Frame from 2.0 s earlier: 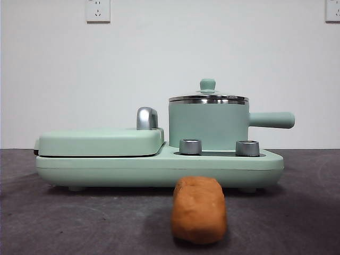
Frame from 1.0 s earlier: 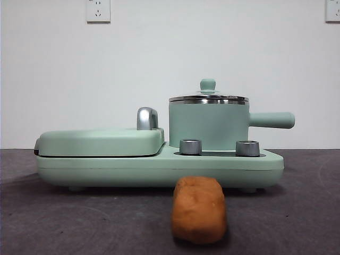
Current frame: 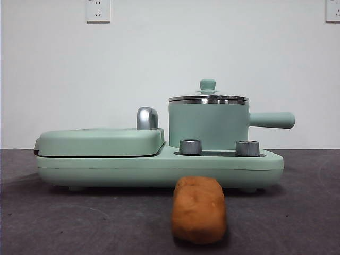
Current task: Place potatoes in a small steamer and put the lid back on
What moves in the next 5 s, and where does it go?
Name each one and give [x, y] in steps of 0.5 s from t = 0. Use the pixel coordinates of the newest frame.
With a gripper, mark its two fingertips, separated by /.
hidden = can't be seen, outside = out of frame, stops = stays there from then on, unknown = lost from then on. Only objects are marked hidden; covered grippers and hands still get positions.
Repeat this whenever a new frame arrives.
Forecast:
glass lid with green knob: [208, 94] [208, 94] [208, 94] [208, 94] [208, 94] [208, 94] [208, 94] [207, 92] [203, 85] [157, 52] [111, 38]
left gripper: outside outside [118, 9]/[141, 0] [164, 35]/[190, 8] [190, 84]/[219, 75] [194, 88]/[219, 83] [197, 90]/[218, 86] [200, 87]/[213, 85] [195, 78]/[208, 75] [151, 43]/[162, 42] [106, 29]/[116, 29]
right gripper: outside outside [260, 0]/[284, 44] [271, 0]/[293, 29] outside outside outside outside outside [222, 29]/[276, 73] [178, 113]/[249, 139]

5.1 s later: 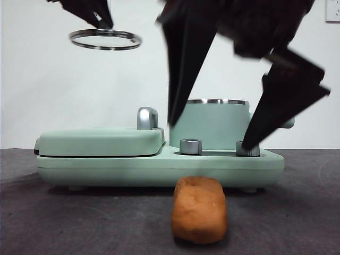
glass lid with green knob: [105, 37] [92, 40] [89, 40] [88, 41] [88, 42] [89, 45] [89, 45] [90, 45] [103, 45] [133, 42] [172, 37]
orange-brown potato: [199, 210] [199, 210] [197, 210] [178, 132] [199, 56] [209, 100] hidden hidden hidden hidden hidden
left gripper: [100, 28]/[111, 28] [87, 30]/[99, 30] [83, 31]/[96, 31] [82, 31]/[96, 31] [83, 32]/[96, 32] [84, 35]/[97, 35] [84, 35]/[97, 35] [85, 35]/[98, 35] [97, 33]/[110, 34] [126, 29]/[140, 29] [165, 24]/[179, 22]
right gripper: [172, 125]/[245, 149] [155, 178]/[228, 187] [167, 200]/[216, 194] [159, 123]/[200, 122] [186, 50]/[214, 52] [198, 94]/[220, 93] [198, 97]/[221, 99] [196, 75]/[225, 82] [209, 16]/[239, 27] outside outside

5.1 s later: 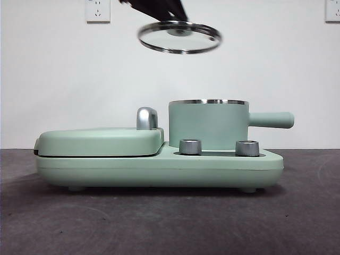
glass lid with green knob: [180, 36] [200, 76] [208, 89] [207, 92] [208, 94] stops
left gripper: [173, 23]/[187, 21] [194, 67]/[206, 65] [201, 81]/[213, 78] [200, 86]/[213, 83] [201, 88]/[214, 86] [191, 83]/[210, 77] [147, 50]/[172, 35] [86, 36]/[112, 8] [34, 64]/[70, 23] [30, 40]/[51, 3] [26, 28]/[42, 0]

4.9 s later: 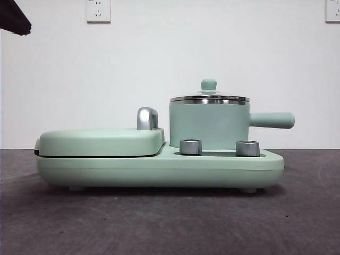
left gripper: [29, 33]/[45, 0] [15, 11]/[29, 0] outside outside outside outside outside outside outside outside outside

